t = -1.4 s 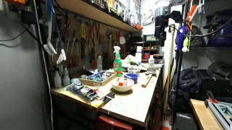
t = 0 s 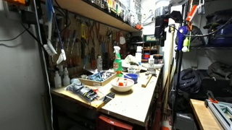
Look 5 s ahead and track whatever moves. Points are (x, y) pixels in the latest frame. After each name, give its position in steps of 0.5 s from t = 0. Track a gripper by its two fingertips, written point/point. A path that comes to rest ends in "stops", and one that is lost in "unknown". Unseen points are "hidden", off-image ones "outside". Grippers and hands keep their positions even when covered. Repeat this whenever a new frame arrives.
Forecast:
thin white plastic strip: (99, 92) (99, 92) (99, 92) (99, 92) (99, 92) (99, 92) (99, 92) (99, 91) (100, 81) (101, 71) (103, 63)
gripper: (162, 47)/(158, 46) (161, 48)/(158, 47) (155, 58)/(157, 60) (135, 63)/(130, 68) (136, 72)/(131, 79) (130, 88)/(123, 96) (119, 94)/(112, 101) (116, 97)/(111, 102) (112, 99)/(112, 100) (110, 76)/(109, 77) (124, 66)/(124, 66)

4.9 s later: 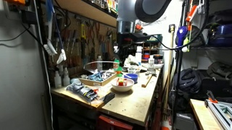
thin white plastic strip: (101, 63) (111, 63) (121, 63) (130, 62) (135, 54) (139, 54) (139, 65) (138, 70) (136, 71) (134, 71) (134, 72)
gripper: (122, 66)/(121, 66) (139, 66)/(139, 66) (145, 67)/(145, 67) (148, 60)/(148, 60) (152, 52)/(152, 53) (152, 55)/(152, 55) (149, 67)/(149, 67) (150, 71)/(150, 71) (147, 70)/(147, 71) (145, 73)/(142, 74) (146, 68)/(138, 72)

